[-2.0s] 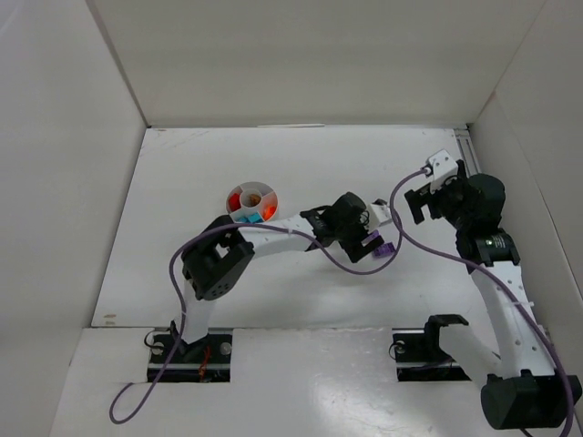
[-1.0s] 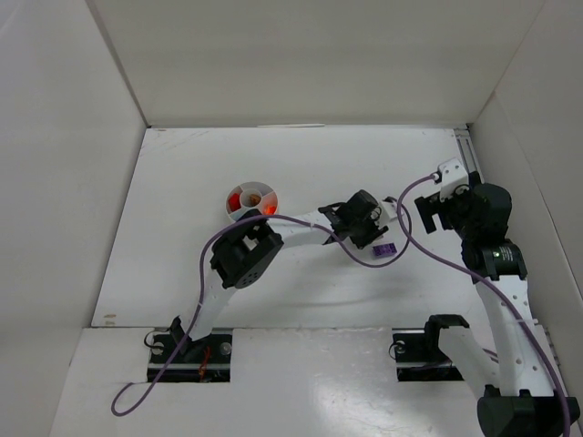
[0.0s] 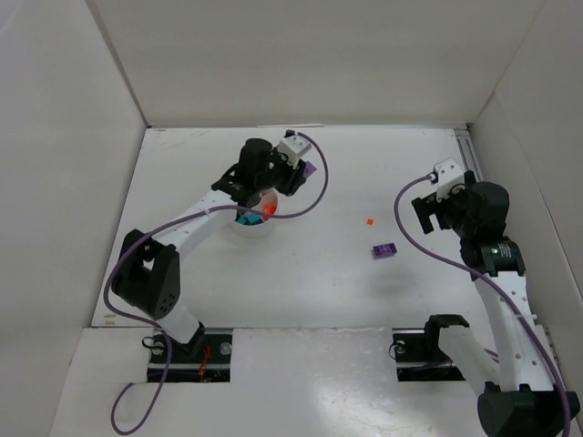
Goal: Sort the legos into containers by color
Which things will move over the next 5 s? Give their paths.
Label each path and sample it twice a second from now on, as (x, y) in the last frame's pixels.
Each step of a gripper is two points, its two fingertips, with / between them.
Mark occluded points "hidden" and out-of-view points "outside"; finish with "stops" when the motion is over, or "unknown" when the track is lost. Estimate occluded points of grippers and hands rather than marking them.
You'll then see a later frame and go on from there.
small light purple lego: (308, 169) (263, 177) (263, 180) (263, 169) (267, 176) hidden (264, 177) (264, 177) (265, 177) (264, 189) (262, 192)
robot's left gripper: (298, 172)/(304, 179) (255, 180)/(260, 185) (254, 183)/(259, 189) (256, 171)/(261, 178) (259, 176)/(264, 184) (260, 175)/(264, 183) (259, 176)/(264, 184) (254, 166)/(266, 183) (211, 168)/(236, 185) (199, 164)/(227, 175) (197, 163)/(228, 175)
robot's right gripper: (420, 208)/(453, 191) (414, 210)/(444, 191) (410, 210)/(439, 190) (347, 189)/(364, 170) (286, 166)/(299, 153) (261, 176)/(269, 169) (264, 168)/(266, 166) (256, 172)/(256, 172) (260, 170)/(260, 170) (257, 185)/(257, 185) (259, 190)/(259, 190)

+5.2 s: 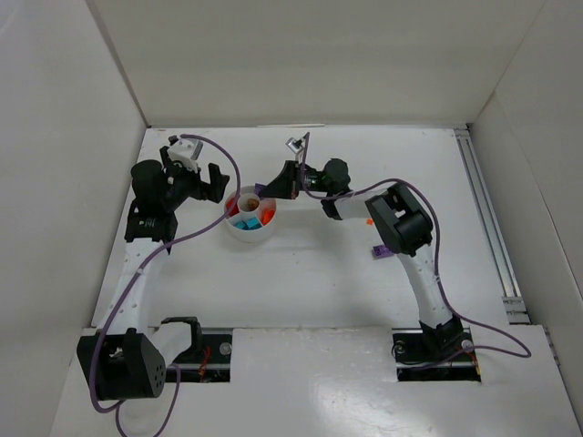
long dark purple lego: (384, 250) (384, 250) (384, 250) (384, 250) (384, 250) (384, 250) hidden (338, 227) (332, 225) (326, 222) (322, 219)
robot's left gripper: (197, 164)/(228, 176) (197, 164)/(228, 176) (215, 165)/(244, 174) (273, 198)/(304, 205) (287, 225)/(317, 234) (282, 225)/(313, 234) (278, 226)/(309, 235) (288, 218)/(317, 230) (312, 222)/(332, 235) (315, 218)/(328, 224) (319, 216)/(326, 219)
robot's right gripper: (260, 193)/(260, 193) (260, 191)/(260, 191) (310, 158)/(322, 139) (392, 227)/(423, 218) (394, 266)/(420, 255) (380, 256)/(400, 237) (381, 248)/(388, 240) (358, 232)/(362, 222) (326, 229)/(329, 216) (319, 231)/(321, 218) (318, 225)/(321, 211)

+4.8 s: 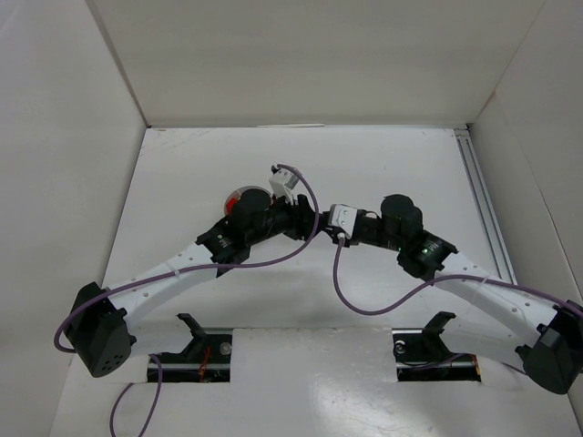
long dark purple lego: (323, 221) (320, 216) (318, 213) hidden hidden hidden hidden hidden hidden hidden (261, 192)
robot's left gripper: (318, 217)/(327, 221) (318, 216)/(324, 218) (302, 206)/(308, 207) (256, 171)/(263, 170) (257, 171)/(263, 172) (255, 177)/(262, 178) (254, 178)/(261, 179) (253, 181)/(259, 182) (256, 189)/(263, 190) (253, 189)/(265, 190) (236, 174)/(270, 174)
robot's right gripper: (319, 226)/(322, 213) (316, 224)/(320, 211) (307, 223)/(318, 187) (338, 214)/(354, 183) (347, 220)/(363, 190) (346, 225)/(360, 195) (346, 226)/(359, 196) (346, 226)/(359, 196) (346, 226)/(359, 196) (345, 228)/(357, 198) (358, 220)/(376, 195)

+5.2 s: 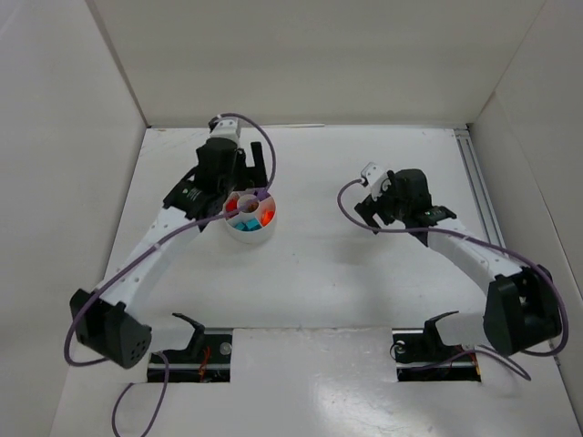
tiny orange lego: hidden hidden hidden hidden hidden hidden hidden hidden (279, 205) (265, 211) (266, 213)
robot's left gripper: (228, 172)/(263, 170) (209, 200)/(243, 190) (210, 202)/(243, 192) (211, 202)/(244, 192) (212, 203)/(245, 193) (213, 203)/(246, 193) (214, 203)/(246, 193) (212, 202)/(244, 191) (209, 209)/(239, 194) (209, 212)/(239, 197) (206, 215)/(235, 198)
robot's right gripper: (363, 217)/(383, 196) (365, 222)/(378, 212) (367, 219)/(374, 214) (368, 218)/(377, 213) (372, 221)/(381, 217) (372, 222)/(380, 218) (371, 221)/(375, 219) (339, 211)/(342, 207) (270, 207)/(271, 202) (262, 213)/(265, 203) (282, 213)/(293, 182)

